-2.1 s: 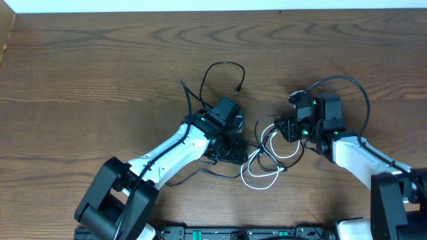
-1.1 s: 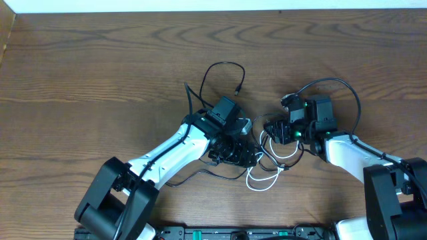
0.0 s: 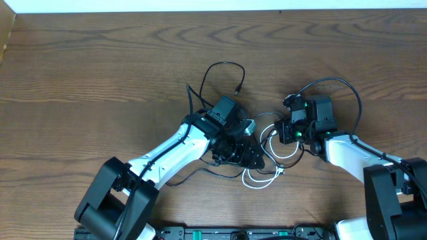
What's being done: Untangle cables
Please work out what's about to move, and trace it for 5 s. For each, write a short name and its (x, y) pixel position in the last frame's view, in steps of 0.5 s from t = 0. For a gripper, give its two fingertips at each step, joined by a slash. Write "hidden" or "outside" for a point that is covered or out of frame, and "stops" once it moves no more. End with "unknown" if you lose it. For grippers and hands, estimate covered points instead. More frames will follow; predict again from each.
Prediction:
white cable: (268, 158) (267, 158) (262, 157) (250, 152) (245, 151) (245, 151) stops
thin black cable: (243, 155) (243, 155) (256, 139) (309, 91) (346, 87) (361, 95) (376, 104) (392, 112) (396, 108) (397, 104) (397, 103)
thick black cable: (246, 119) (246, 119) (246, 117) (250, 112) (257, 112) stops
robot's left gripper: (242, 162)/(263, 167) (246, 167)/(258, 172) (224, 165)/(226, 166) (189, 152)/(190, 152) (190, 151)/(191, 151) (192, 152)/(193, 152) (195, 153)/(196, 153) (196, 153)/(197, 153) (198, 151)/(199, 151) (203, 149)/(204, 149) (203, 149)/(204, 148)
robot's right gripper: (276, 125)/(277, 125) (276, 126)/(276, 126) (287, 119)/(287, 119) (370, 39)/(370, 39) outside outside outside outside (391, 75)/(414, 85) (321, 92)/(339, 94) (268, 132)/(282, 128)

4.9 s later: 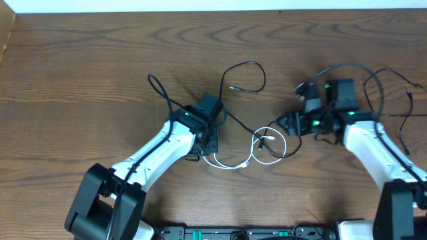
thick black cable: (257, 112) (257, 112) (256, 113) (273, 110) (327, 104) (380, 97) (393, 106) (402, 115) (386, 122) stops
robot's right gripper: (277, 122)/(293, 119) (257, 145)/(263, 142) (257, 145)/(257, 145) (257, 147)/(257, 147) (285, 70)/(285, 70) (397, 56)/(397, 56) outside outside (413, 96)/outside (387, 95)/(408, 120) (330, 101)/(352, 118)

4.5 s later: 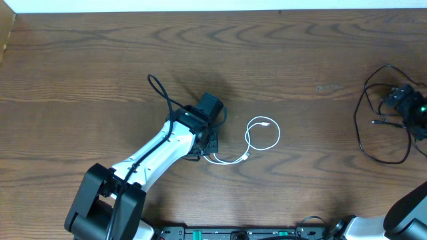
white cable: (246, 143) (247, 143) (245, 130) (242, 137) (248, 137) (243, 137) (220, 135) (204, 134) (198, 135) (193, 136) (183, 136)
robot's left gripper: (203, 149)/(204, 148) (206, 147)/(207, 147) (216, 128)/(217, 128) (235, 133)/(236, 133) (248, 131)/(249, 132) (227, 123)/(228, 123) (167, 109)/(168, 108) (130, 107)/(131, 107) (105, 124)/(105, 123) (99, 127)/(100, 126) (99, 127)/(100, 126)
robot's right gripper: (385, 95)/(406, 119) (325, 103)/(348, 120) (267, 126)/(285, 131) (246, 135)/(262, 138) (240, 143)/(252, 143) (253, 141)/(267, 142) (257, 139)/(271, 140) (257, 139)/(271, 140) (260, 138)/(274, 139) (293, 141)/(308, 143) (314, 141)/(327, 145)

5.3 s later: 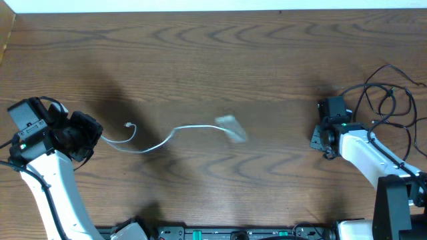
white cable: (168, 136) (141, 145) (177, 137) (214, 129) (242, 124) (238, 129) (234, 134) (232, 134) (230, 134) (228, 135) (227, 135)
robot's left gripper: (99, 127)/(100, 126) (105, 124)/(106, 123) (158, 105)/(159, 105) (226, 85)/(227, 85) (228, 100)/(237, 101) (195, 117)/(206, 116) (180, 119)/(192, 117) (173, 120)/(185, 118) stops
robot's right gripper: (323, 142)/(336, 147) (312, 135)/(330, 142) (269, 129)/(286, 133) (247, 139)/(265, 137) (253, 139)/(274, 138) (252, 140)/(273, 138) (244, 143)/(260, 141) (238, 140)/(253, 138) (231, 136)/(245, 134) (221, 140)/(235, 136) (225, 143)/(233, 142)

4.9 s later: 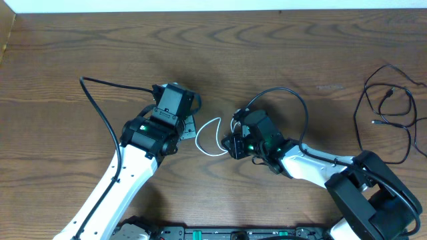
white cable: (226, 135) (226, 135) (224, 134) (224, 134) (231, 133) (274, 117) (312, 100) (332, 89) (371, 86) (386, 110) (388, 115)
robot's right gripper: (223, 143)/(231, 141) (226, 142)/(232, 143) (224, 142)/(227, 143) (226, 143)/(226, 143) (230, 144)/(230, 144) (282, 97)/(282, 97) (319, 110)/(319, 110) (361, 64)/(361, 64) outside outside (394, 86)/(415, 99)

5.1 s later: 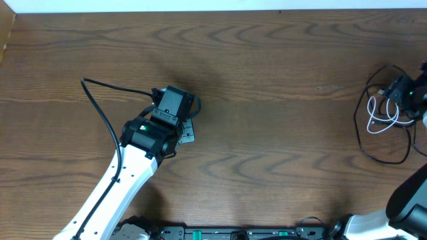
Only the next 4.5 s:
white cable: (388, 115) (382, 116) (377, 116) (380, 116) (381, 116) (381, 116) (381, 116) (379, 115) (376, 114) (376, 114)
robot's right gripper: (386, 88)/(406, 101) (352, 92)/(367, 100) (337, 103)/(353, 111) (351, 106)/(366, 113) (370, 100)/(371, 101) (371, 102)/(372, 103) (375, 103)/(381, 106) (366, 114)/(368, 115) (361, 114)/(370, 118) (359, 114)/(371, 119)

